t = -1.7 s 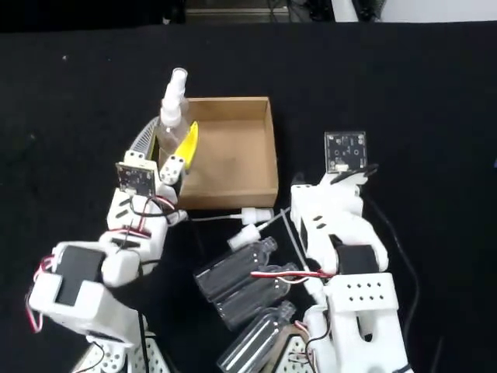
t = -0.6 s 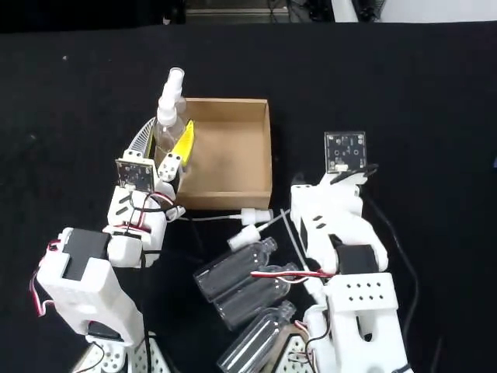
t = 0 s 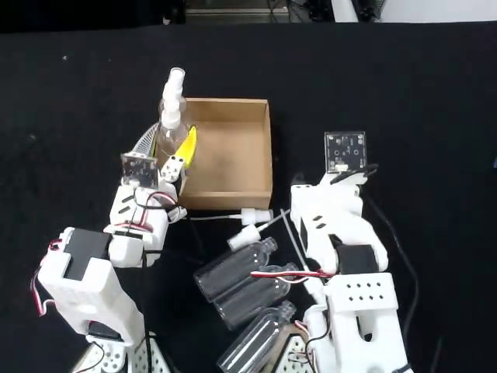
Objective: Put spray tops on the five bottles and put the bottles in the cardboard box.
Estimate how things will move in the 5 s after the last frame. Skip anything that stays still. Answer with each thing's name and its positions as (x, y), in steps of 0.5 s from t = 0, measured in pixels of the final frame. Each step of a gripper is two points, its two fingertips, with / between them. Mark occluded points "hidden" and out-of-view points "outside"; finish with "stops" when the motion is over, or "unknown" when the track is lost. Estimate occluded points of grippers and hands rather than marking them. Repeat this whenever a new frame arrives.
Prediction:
left gripper: (158, 122)/(194, 125) (160, 122)/(195, 125) (161, 122)/(197, 126) (161, 123)/(210, 130) (159, 120)/(207, 125) (156, 128)/(204, 135) (152, 139)/(200, 147) (146, 160)/(188, 167) (150, 161)/(163, 164) (161, 161)/(172, 164) (164, 167)/(175, 170)

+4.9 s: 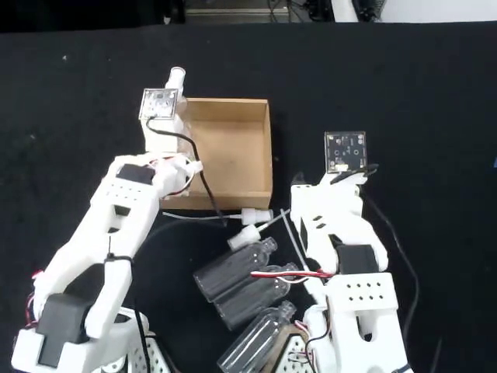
left gripper: (165, 168)/(175, 171) (160, 164)/(171, 167) (139, 160)/(150, 163) (97, 174)/(109, 175) (83, 182)/(95, 181) (89, 184)/(101, 182) (93, 187)/(115, 187) (148, 214)/(171, 231) (208, 239)/(230, 267) (226, 248)/(248, 278) (219, 253)/(238, 284)
right gripper: (298, 174)/(306, 176) (298, 174)/(306, 176) (298, 174)/(306, 176) (299, 172)/(307, 174) (289, 164)/(297, 165) (270, 152)/(278, 152) (301, 159)/(310, 159) (368, 184)/(377, 185) (402, 210)/(410, 210) (405, 219)/(414, 219) (405, 219)/(413, 219)

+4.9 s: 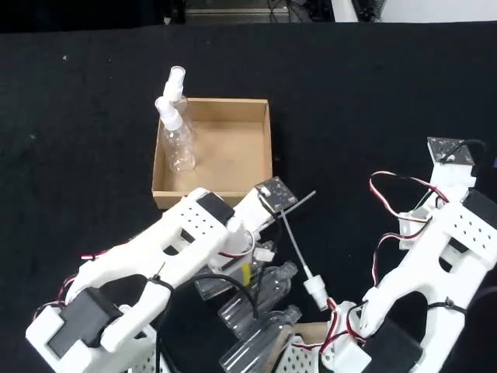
clear plastic bottle: (234, 270) (195, 264) (155, 259) (72, 250) (35, 266) (33, 265) (33, 264) (30, 265) (25, 266) (19, 267) (16, 271)
left gripper: (228, 253)/(247, 284) (186, 250)/(203, 281) (145, 247)/(160, 278) (51, 239)/(78, 270) (19, 255)/(49, 284) (24, 244)/(55, 268) (28, 241)/(60, 260) (24, 244)/(55, 266) (19, 245)/(49, 267) (13, 246)/(43, 267) (9, 252)/(39, 273)
right gripper: (405, 219)/(414, 219) (402, 218)/(410, 218) (398, 218)/(407, 217) (360, 204)/(368, 202) (303, 207)/(311, 203) (298, 209)/(306, 206) stops

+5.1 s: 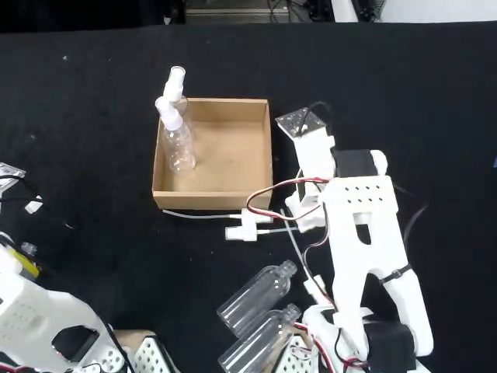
clear plastic bottle: (16, 272) (16, 274) (12, 274) (9, 273) (7, 272) (6, 271) stops
left gripper: (9, 253)/(39, 274) (9, 255)/(41, 277) (5, 256)/(36, 279) (1, 254)/(30, 273) (0, 254)/(26, 272) (0, 257)/(23, 275) (0, 259)/(23, 279) (0, 258)/(20, 277) (0, 253)/(18, 270) (0, 254)/(21, 270) (0, 255)/(24, 273)
right gripper: (298, 207)/(306, 204) (298, 207)/(306, 204) (298, 207)/(306, 204) (303, 202)/(311, 198) (308, 201)/(316, 197) (308, 202)/(316, 198) (308, 202)/(316, 198) (295, 210)/(303, 205) (250, 242)/(257, 230) (244, 254)/(248, 230) (244, 254)/(246, 228)

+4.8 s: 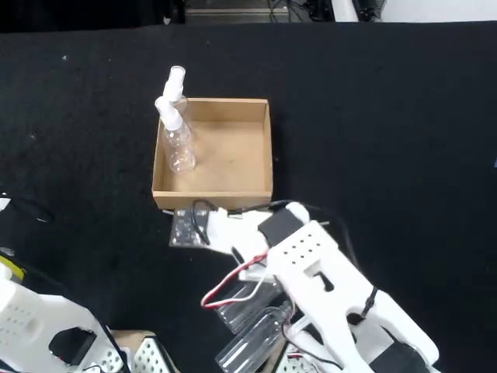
clear plastic bottle: (3, 270) (3, 270) (3, 270) (3, 270) (3, 270) (3, 270) (3, 270) (40, 229) (76, 196) (108, 191) (139, 186)
white spray top with tube: (256, 232) (256, 232) (256, 232) (256, 232) (256, 232) hidden hidden hidden (322, 117) (284, 102) (246, 86)
left gripper: (0, 255)/(23, 273) (0, 255)/(24, 274) (0, 255)/(24, 273) (0, 255)/(24, 272) (0, 255)/(23, 272) (0, 255)/(23, 272) (0, 255)/(23, 272) (28, 204)/(63, 212) (57, 162)/(101, 164) (91, 157)/(135, 163) (124, 152)/(168, 162)
right gripper: (244, 254)/(246, 228) (244, 255)/(245, 227) (242, 252)/(245, 226) (241, 250)/(244, 226) (240, 247)/(243, 225) (237, 242)/(240, 228) (224, 226)/(230, 212) (276, 155)/(295, 150) (309, 96)/(341, 97) (268, 83)/(304, 84) (228, 70)/(267, 70)

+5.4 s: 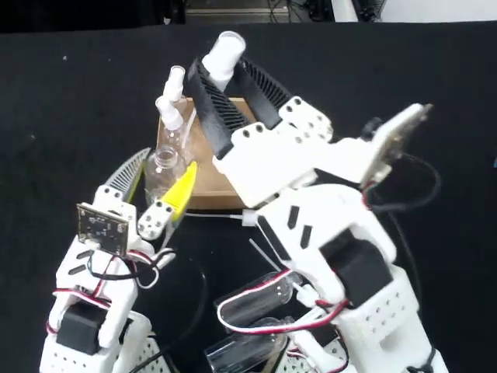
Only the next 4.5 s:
clear plastic bottle: (165, 182) (175, 178) (175, 177) (175, 177) (175, 177) (175, 177) (175, 177) (175, 177) (173, 179) (171, 165)
white spray top with tube: (215, 74) (212, 76) (200, 89) (192, 97) (194, 90) (195, 109) (185, 139) (179, 152) (176, 154) (172, 140)
left gripper: (151, 148)/(195, 162) (165, 145)/(208, 158) (166, 145)/(209, 157) (166, 146)/(209, 158) (166, 145)/(209, 158) (166, 145)/(209, 158) (166, 145)/(209, 158) (165, 145)/(208, 158) (160, 149)/(202, 160) (156, 133)/(199, 143)
right gripper: (196, 60)/(238, 59) (192, 63)/(234, 58) (179, 78)/(220, 72) (171, 88)/(210, 81) (174, 81)/(214, 72) (177, 101)/(215, 91) (179, 119)/(214, 101) (212, 113)/(248, 92) (287, 134)/(305, 127) (315, 146)/(325, 146)

